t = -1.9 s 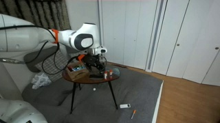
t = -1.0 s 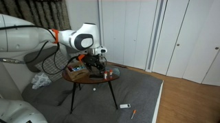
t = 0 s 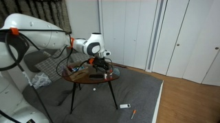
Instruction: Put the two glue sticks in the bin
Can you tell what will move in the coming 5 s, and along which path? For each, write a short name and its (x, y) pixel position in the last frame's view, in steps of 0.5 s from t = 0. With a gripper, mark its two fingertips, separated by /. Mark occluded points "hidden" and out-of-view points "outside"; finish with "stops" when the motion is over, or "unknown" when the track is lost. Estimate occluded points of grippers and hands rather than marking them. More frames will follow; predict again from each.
white glue stick with orange cap: (106, 75) (106, 75) (106, 75) (106, 75) (106, 75) (105, 73) (103, 67) (102, 65) (100, 63) stops
gripper: (107, 73)/(98, 72) (108, 73)/(99, 72) (108, 73)/(100, 72) (108, 73)/(102, 72) (108, 73)/(104, 72) (107, 72)/(105, 71) (105, 64)/(102, 63) (104, 63)/(101, 62) (102, 60)/(100, 60) (100, 58)/(98, 58) (101, 61)/(99, 61)

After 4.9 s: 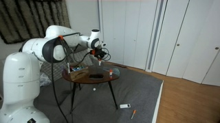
white glue stick with orange cap: (100, 63) (100, 66) stops
gripper: (101, 60)/(99, 60) (101, 63)/(99, 63) (101, 64)/(99, 64) (103, 60)/(97, 59) (109, 58)/(103, 58) (111, 63)/(105, 62) (111, 69)/(106, 67) (112, 72)/(107, 70) (113, 72)/(108, 71) (114, 73)/(109, 71) (113, 73)/(110, 72)

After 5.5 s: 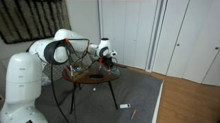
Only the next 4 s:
white glue stick with orange cap: (109, 70) (106, 64) (103, 60) (101, 62) (100, 63) (100, 65) (99, 67) stops
gripper: (111, 69)/(109, 69) (108, 59)/(105, 58) (104, 56)/(101, 56) (102, 60)/(100, 60) (102, 62)/(99, 62) (102, 65)/(99, 64) (102, 63)/(97, 62) (101, 57)/(94, 56) (98, 55)/(90, 54)

